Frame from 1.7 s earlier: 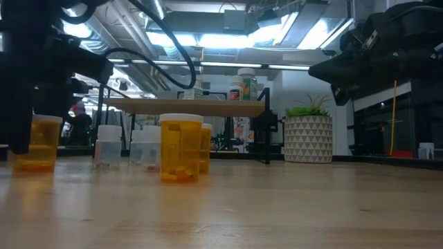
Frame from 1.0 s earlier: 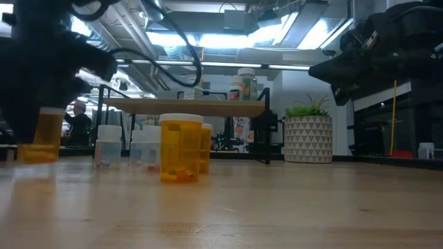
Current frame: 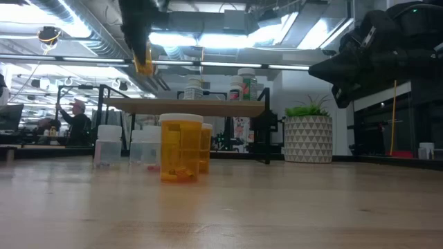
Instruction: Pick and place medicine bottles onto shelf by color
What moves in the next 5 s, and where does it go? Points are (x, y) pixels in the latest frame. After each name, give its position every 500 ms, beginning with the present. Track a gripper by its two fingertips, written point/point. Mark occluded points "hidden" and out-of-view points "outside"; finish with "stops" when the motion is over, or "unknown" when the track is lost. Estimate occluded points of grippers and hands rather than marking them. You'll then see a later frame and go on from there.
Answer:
amber pill bottle with white cap: (143, 61) (141, 71) (140, 81) (139, 89) stops
robot's left gripper: (145, 66)/(146, 65) (143, 89)/(145, 88) (138, 89)/(139, 90) (138, 94)/(141, 95) (151, 78)/(154, 79) (145, 54)/(148, 51) (144, 28)/(142, 15) (92, 16)/outside (92, 45)/(82, 29) (94, 37)/(90, 25) (103, 7)/outside
robot's right gripper: (308, 76)/(307, 78) (308, 76)/(308, 78) (309, 75)/(309, 77) (309, 75)/(309, 77) (309, 75)/(309, 77) (309, 72)/(308, 74) (309, 69)/(308, 71) (280, 26)/(279, 28) outside (218, 16)/(218, 19) (198, 37)/(197, 51)

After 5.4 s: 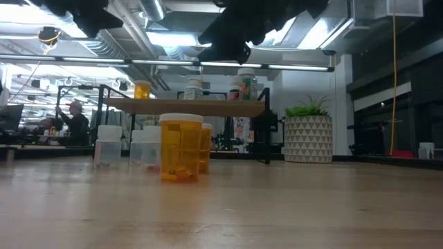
robot's left gripper: (123, 21)/(109, 2) (119, 20)/(103, 1) (119, 21)/(103, 1) (119, 22)/(103, 3) (119, 23)/(102, 4) (118, 25)/(102, 7) (118, 27)/(101, 9) (117, 28)/(101, 10) (117, 31)/(100, 14) stops
robot's right gripper: (198, 48)/(198, 64) (193, 103)/(194, 112) (186, 115)/(189, 121) (175, 98)/(179, 104) (167, 86)/(177, 100) (176, 99)/(182, 110) (180, 128)/(187, 131) (181, 142)/(190, 141) (182, 142)/(192, 141) (185, 143)/(193, 143) (182, 140)/(191, 141)

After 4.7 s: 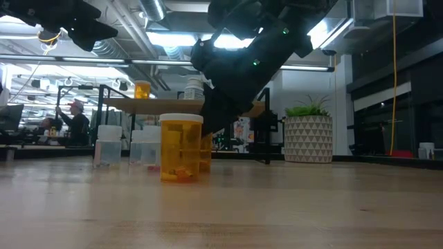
amber pill bottle with white cap: (199, 147) (199, 147) (199, 147) (202, 108) (206, 81) (210, 70) (214, 87) (218, 89) stops
robot's right gripper: (185, 143)/(193, 143) (182, 140)/(191, 141) (182, 140)/(191, 141) (187, 112)/(196, 118) (192, 62)/(200, 69) (206, 62)/(212, 65) (207, 80)/(213, 82) (210, 84)/(218, 86) (201, 49)/(210, 55) (187, 38)/(191, 55) (172, 13)/(170, 40)

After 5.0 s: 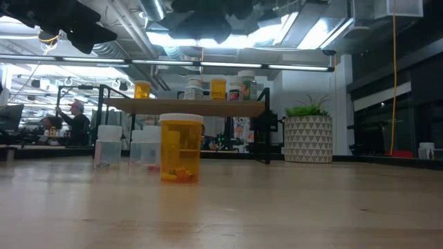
robot's right gripper: (172, 13)/(170, 40) (166, 8)/(177, 38) (149, 43)/(166, 70) (154, 54)/(173, 80) (162, 67)/(183, 89) (161, 117)/(181, 121) (159, 136)/(179, 135) (157, 137)/(176, 137) (149, 153)/(169, 152) (146, 149)/(167, 150) (149, 148)/(165, 149)

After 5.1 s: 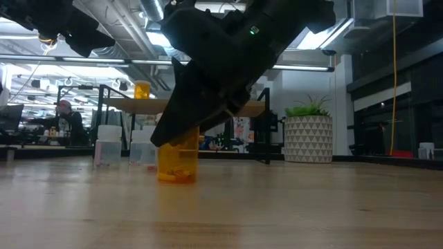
amber pill bottle with white cap: (178, 149) (179, 103) (175, 53) (188, 74) (192, 85) (192, 87) (192, 87) (192, 87) hidden hidden (192, 87)
robot's left gripper: (114, 41)/(98, 25) (114, 41)/(98, 25) (114, 41)/(98, 25) (114, 41)/(98, 25) (114, 41)/(98, 25) (114, 41)/(98, 25) (114, 41)/(98, 25) (113, 42)/(98, 25) (111, 50)/(94, 35) (110, 50)/(94, 34) (109, 46)/(91, 28)
robot's right gripper: (149, 148)/(165, 149) (153, 103)/(169, 109) (161, 43)/(171, 47) (180, 68)/(188, 71) (182, 82)/(189, 85) (180, 78)/(188, 82) (174, 33)/(181, 45) (154, 49)/(164, 63) (160, 117)/(175, 119) (160, 126)/(176, 127) (173, 68)/(181, 70)

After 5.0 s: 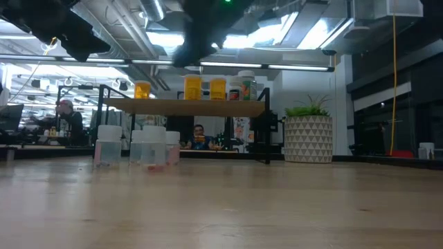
robot's left gripper: (109, 46)/(91, 28) (107, 52)/(93, 31) (115, 57)/(109, 41) (117, 58)/(114, 44) (118, 57)/(115, 43) (118, 54)/(114, 38) (118, 54)/(114, 38) (119, 56)/(115, 42) (124, 80)/(125, 71) (133, 66)/(126, 55) (120, 73)/(107, 58)
robot's right gripper: (173, 68)/(181, 70) (234, 82)/(235, 87) (297, 92)/(296, 98) (319, 51)/(309, 68) (335, 56)/(325, 70) (346, 93)/(336, 105) (347, 96)/(337, 107) stops

